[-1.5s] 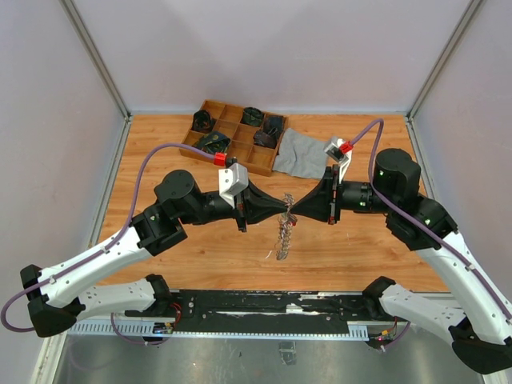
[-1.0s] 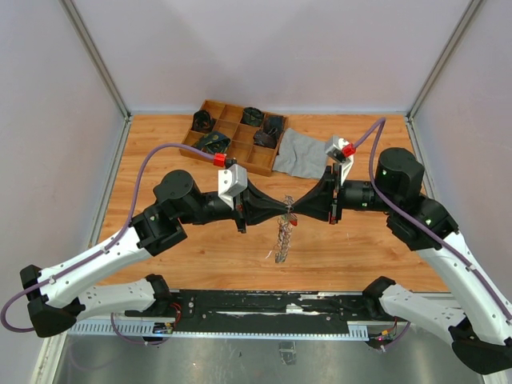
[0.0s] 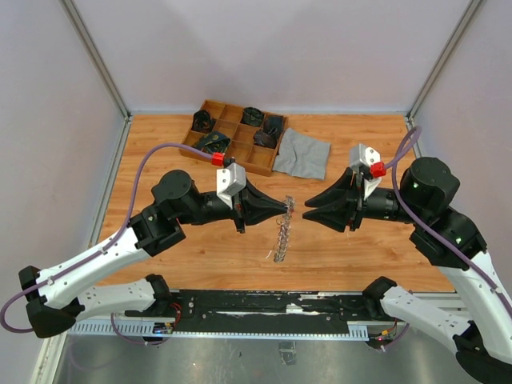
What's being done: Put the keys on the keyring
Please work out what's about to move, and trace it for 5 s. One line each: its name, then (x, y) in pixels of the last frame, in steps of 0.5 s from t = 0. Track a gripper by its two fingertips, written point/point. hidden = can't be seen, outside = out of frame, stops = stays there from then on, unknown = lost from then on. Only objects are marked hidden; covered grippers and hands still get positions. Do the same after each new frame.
large metal keyring disc: (284, 229) (277, 232) (270, 236) (260, 242) (263, 246) (272, 240) (272, 240) (272, 240) (272, 240) (271, 240) (267, 242)
key with green tag: hidden hidden hidden hidden (245, 231) (255, 217) stops
key with black tag: hidden hidden (255, 239) (246, 247) (231, 259) (240, 256) stops
robot's left gripper: (287, 208)/(287, 208) (287, 206)/(287, 206) (272, 209)/(272, 209) (255, 220)/(255, 220) (282, 222)/(283, 222) (271, 201)/(287, 211) (234, 182)/(251, 185) (227, 187)/(242, 188) (236, 189)/(248, 192) stops
robot's right gripper: (302, 213)/(303, 203) (297, 212)/(299, 199) (307, 198)/(320, 182) (304, 200)/(318, 184) (306, 207)/(321, 191) (308, 215)/(332, 197) (297, 216)/(319, 203) (284, 212)/(294, 208) (286, 210)/(291, 209) (286, 223)/(294, 221) (275, 225)/(281, 223)

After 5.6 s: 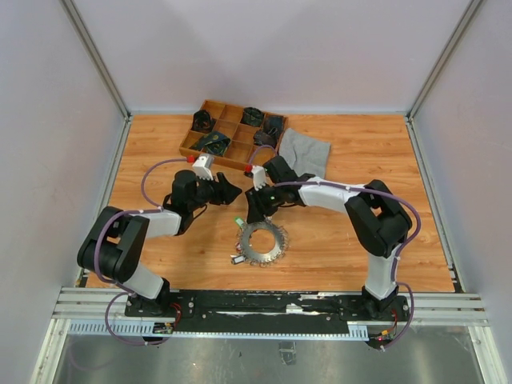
key with green tag: (240, 222) (240, 222) (240, 223) (240, 223) (238, 225) (233, 231) (228, 238) stops
robot's right gripper: (248, 222)/(254, 217) (259, 225)/(269, 219) (271, 236)/(291, 231) (274, 236)/(288, 230) (277, 237)/(286, 230) (272, 232)/(278, 224) (266, 233)/(271, 221) (271, 217)/(279, 210) (271, 219)/(275, 217) (276, 214)/(278, 213) (270, 218)/(271, 218)

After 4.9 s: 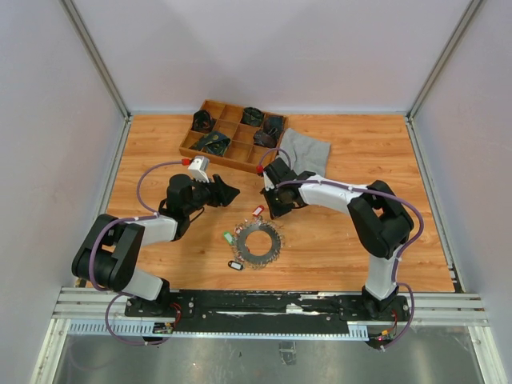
large metal keyring disc: (258, 242) (258, 242) (258, 242) (258, 242) (258, 242) (258, 242) (258, 242) (258, 242) (260, 240) (268, 239) (277, 234)
key with red tag: (258, 210) (256, 210) (256, 210) (256, 210) (256, 210) (256, 210) (256, 210) hidden hidden hidden (287, 208)
key with green tag: (228, 238) (228, 238) (228, 238) (228, 238) (228, 238) (228, 238) (228, 238) (228, 238) (229, 238) (237, 233) (249, 220)
key with black tag: (235, 265) (235, 265) (235, 265) (235, 265) (235, 265) (235, 265) (235, 265) (235, 265) (238, 264) (240, 261) (249, 252)
robot's right gripper: (272, 217)/(272, 217) (263, 219)/(264, 219) (267, 219)/(269, 218) (277, 217)/(280, 216) (275, 221)/(277, 221) (267, 221)/(269, 219) (266, 219)/(272, 215) (248, 220)/(259, 209) (256, 217)/(260, 213) (277, 217)/(279, 215) (293, 212)/(300, 208)

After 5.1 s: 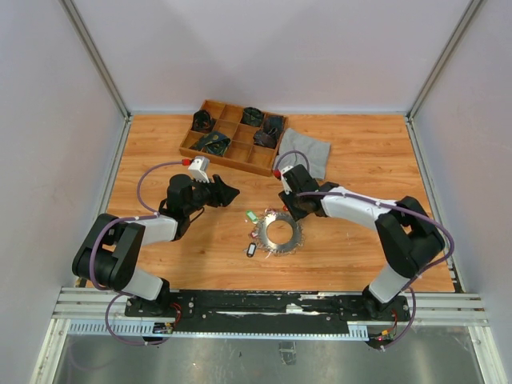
robot's right gripper: (294, 214)/(301, 209) (274, 225)/(277, 222) (270, 243)/(273, 238) (271, 248)/(273, 244) (274, 249)/(275, 246) (271, 242)/(272, 241) (274, 249)/(275, 246) (274, 256)/(279, 245) (276, 241)/(279, 237) (260, 236)/(264, 232) (266, 244)/(269, 242)

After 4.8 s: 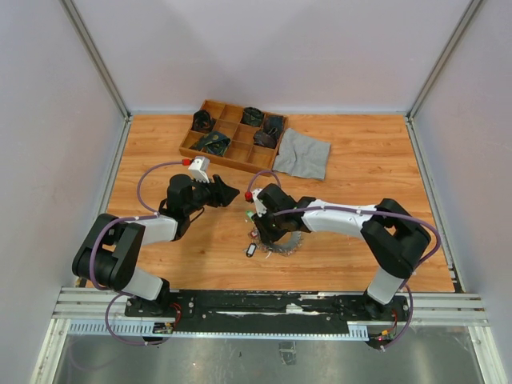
large metal keyring disc: (279, 232) (284, 238) (284, 238) (284, 238) (287, 238) (289, 237) (291, 236) (294, 235) (293, 236) (290, 238) (289, 238)
key with green tag: (252, 217) (256, 219) (256, 219) hidden hidden hidden hidden (262, 236) stops
key with black tag: (251, 250) (252, 254) (252, 254) (252, 254) (255, 255) (262, 258) (270, 261) (278, 265) stops
robot's right gripper: (262, 241)/(266, 238) (278, 250)/(279, 249) (284, 242)/(294, 235) (255, 230)/(274, 221) (259, 239)/(268, 231) (273, 254)/(276, 248) (274, 241)/(289, 230) (269, 240)/(280, 234) (264, 244)/(270, 239) (269, 241)/(276, 236) (278, 255)/(289, 250)

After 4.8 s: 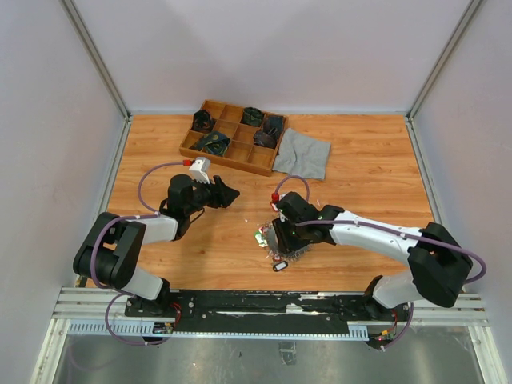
large metal keyring disc: (289, 238) (289, 238) (289, 238) (289, 238) (288, 238) (290, 236) (296, 232) stops
key with green tag: (261, 238) (261, 238) (261, 238) (259, 238) (259, 239) (261, 239) (269, 243) stops
key with black tag: (280, 266) (279, 266) (278, 267) (279, 267) (281, 267) (289, 265) (300, 262) (302, 262) (302, 262) (302, 262) hidden
robot's right gripper: (280, 250)/(288, 246) (274, 259)/(285, 255) (270, 261)/(283, 256) (265, 259)/(278, 254) (277, 259)/(282, 257) (290, 254)/(291, 253) (305, 249)/(308, 247) (291, 242)/(295, 240) (289, 245)/(298, 241) (288, 246)/(290, 236) (290, 260)/(289, 254)

